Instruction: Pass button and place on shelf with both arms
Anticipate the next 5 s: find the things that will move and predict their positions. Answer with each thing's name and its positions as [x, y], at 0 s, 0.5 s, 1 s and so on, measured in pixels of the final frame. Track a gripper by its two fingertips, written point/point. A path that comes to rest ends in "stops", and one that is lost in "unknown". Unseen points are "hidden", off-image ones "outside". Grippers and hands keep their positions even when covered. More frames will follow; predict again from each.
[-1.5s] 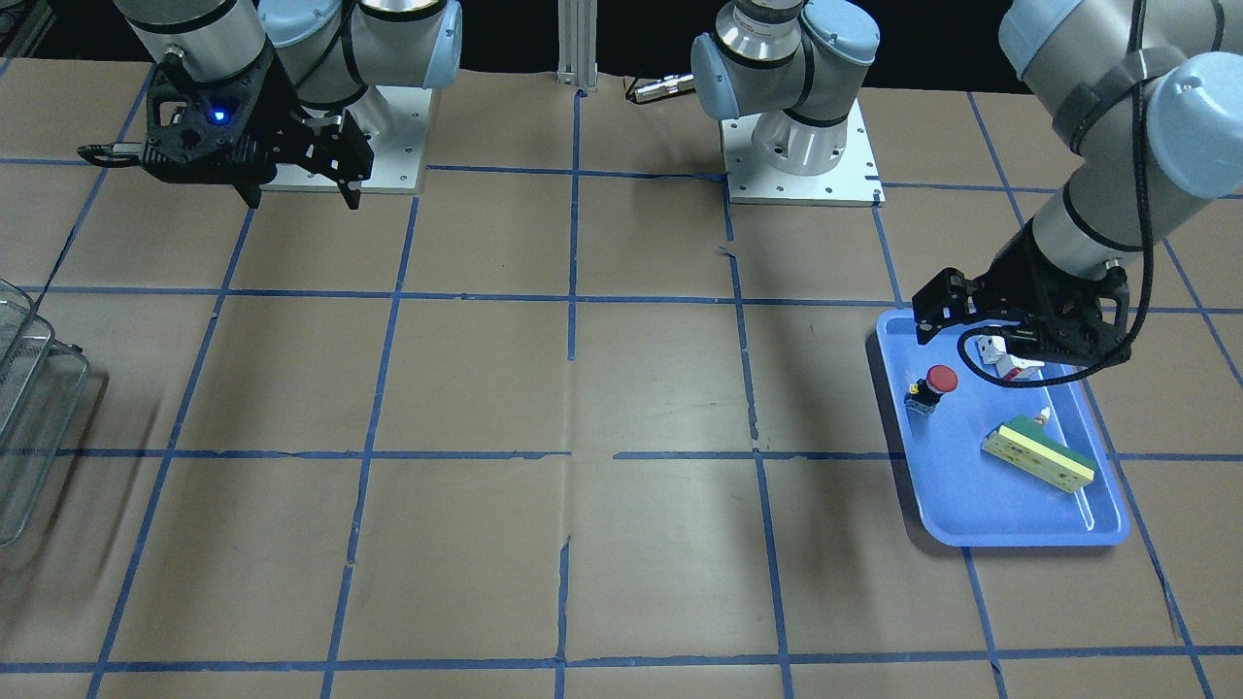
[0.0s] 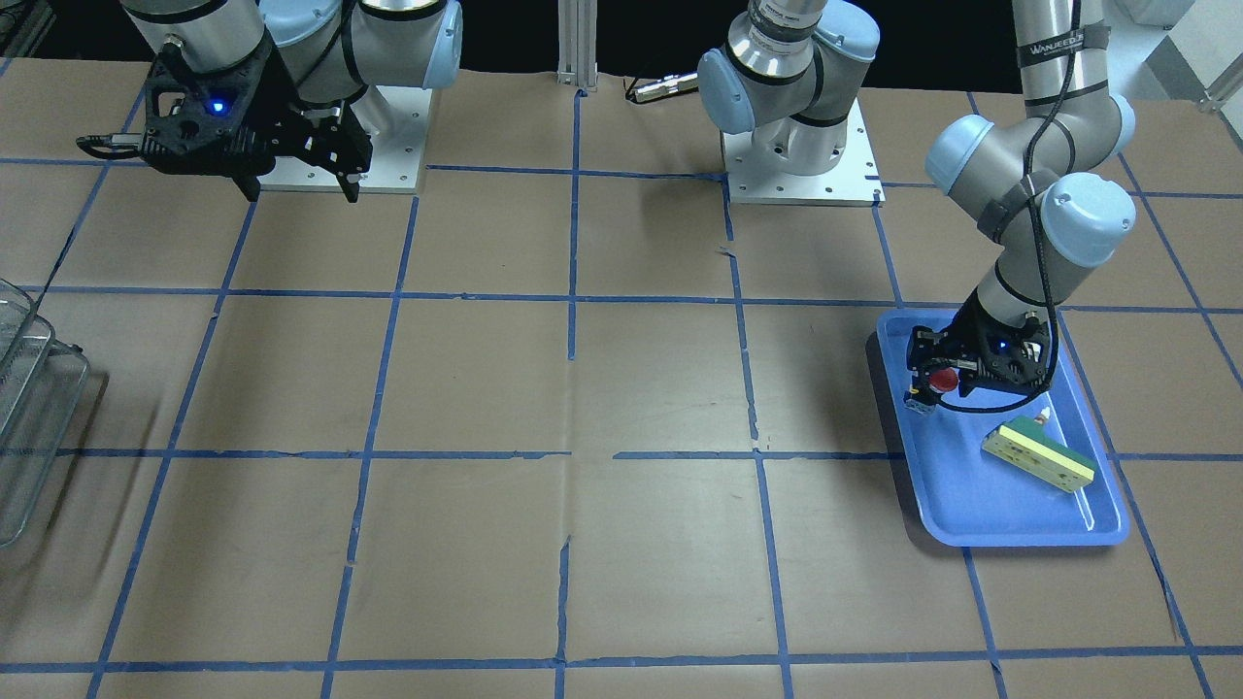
red push button: [930, 388] [906, 387] [882, 386] [814, 381] [632, 363] [559, 320] [486, 278] [421, 240] [414, 230] [406, 220] [402, 214]
robot's left gripper: [958, 391]/[916, 384] [954, 394]/[924, 389] [960, 388]/[931, 382] [833, 384]/[808, 377] [647, 367]/[620, 356] [525, 305]/[494, 288] [472, 266]/[440, 247] [447, 249]/[414, 229] [435, 238]/[401, 217] [433, 227]/[397, 205] [432, 226]/[397, 204]
robot's right gripper: [355, 197]/[263, 196] [353, 198]/[261, 199] [355, 199]/[262, 223] [355, 192]/[274, 244] [364, 190]/[292, 256] [350, 197]/[298, 273] [364, 197]/[321, 275] [386, 195]/[351, 272] [389, 183]/[354, 257] stops

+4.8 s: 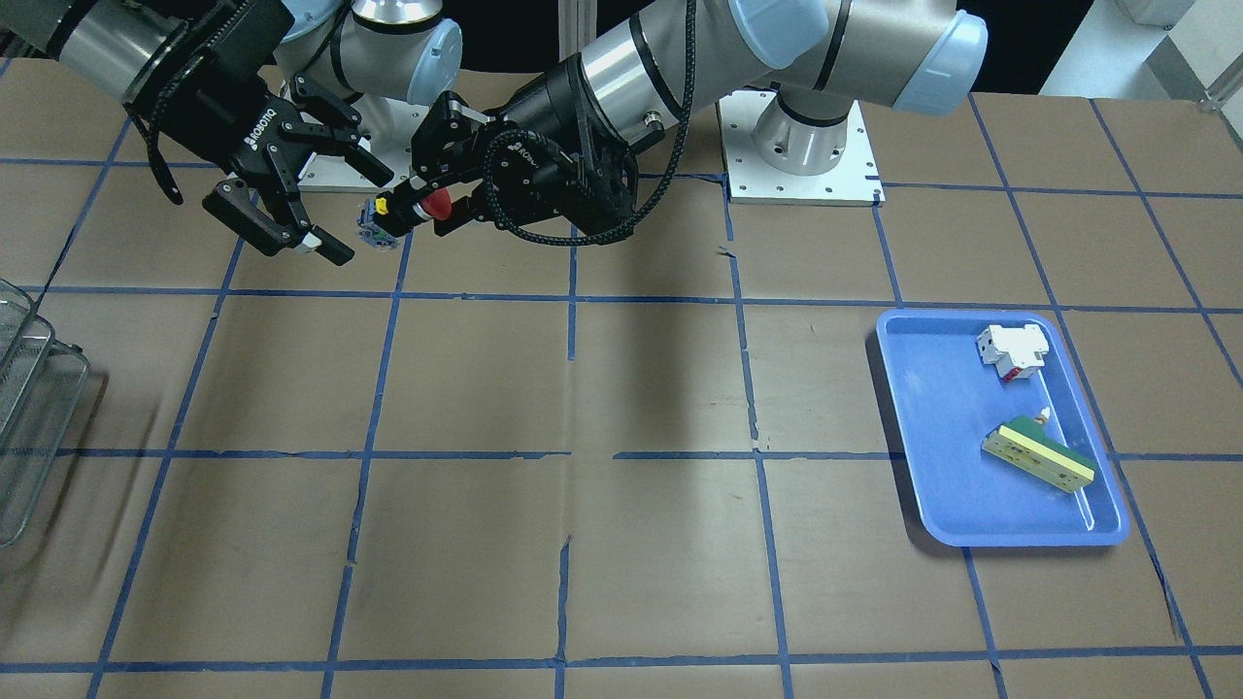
red push button: [402, 214] [401, 214] [400, 214] [399, 214] [398, 216] [396, 217] [275, 276] [118, 351] hidden hidden hidden
robot's left gripper: [432, 226]/[397, 204] [430, 226]/[396, 204] [430, 225]/[395, 203] [430, 226]/[395, 203] [430, 223]/[395, 200] [448, 221]/[385, 178] [524, 245]/[444, 202] [715, 280]/[631, 271] [866, 287]/[781, 295] [886, 290]/[799, 292] [888, 290]/[801, 292]
robot's right gripper: [393, 184]/[355, 257] [396, 187]/[357, 260] [403, 191]/[366, 266] [414, 194]/[380, 266] [414, 221]/[400, 252] [412, 222]/[399, 249] [385, 240]/[372, 267] [168, 336]/[142, 365] outside outside outside

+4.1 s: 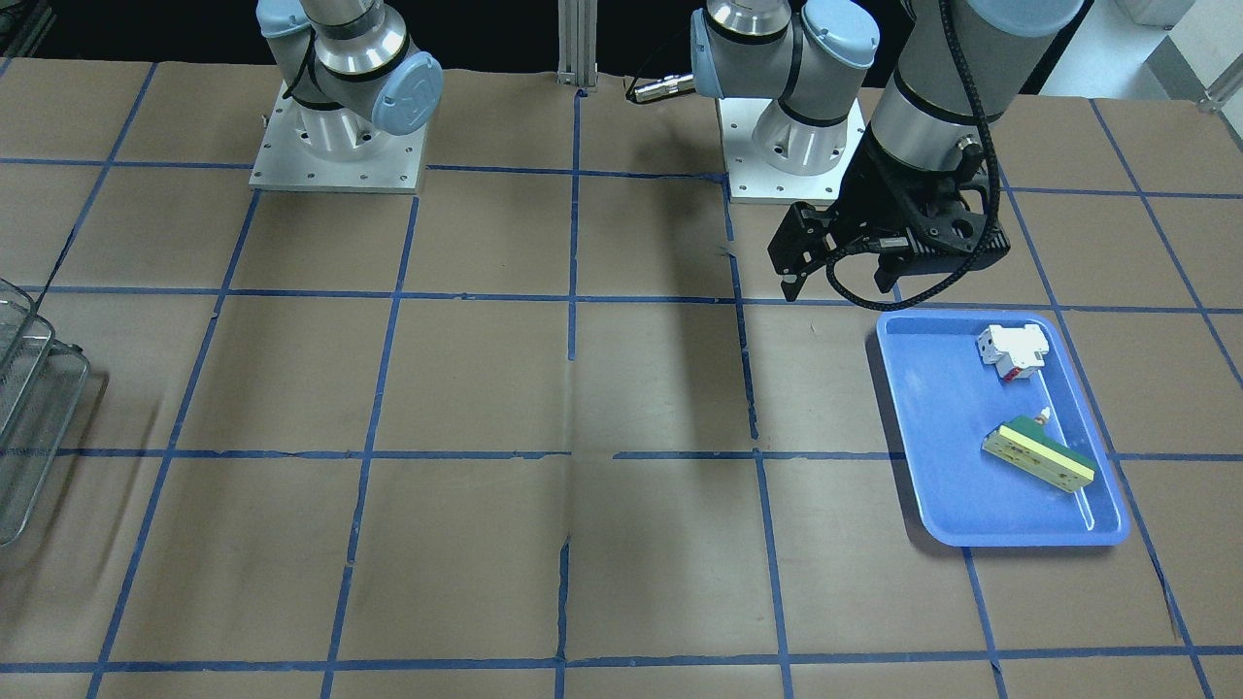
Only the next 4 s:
robot's right gripper: outside outside outside outside [70, 269]/outside [298, 219]/[200, 211] [383, 155]/[288, 151] [353, 151]/[260, 143] [338, 146]/[247, 135]

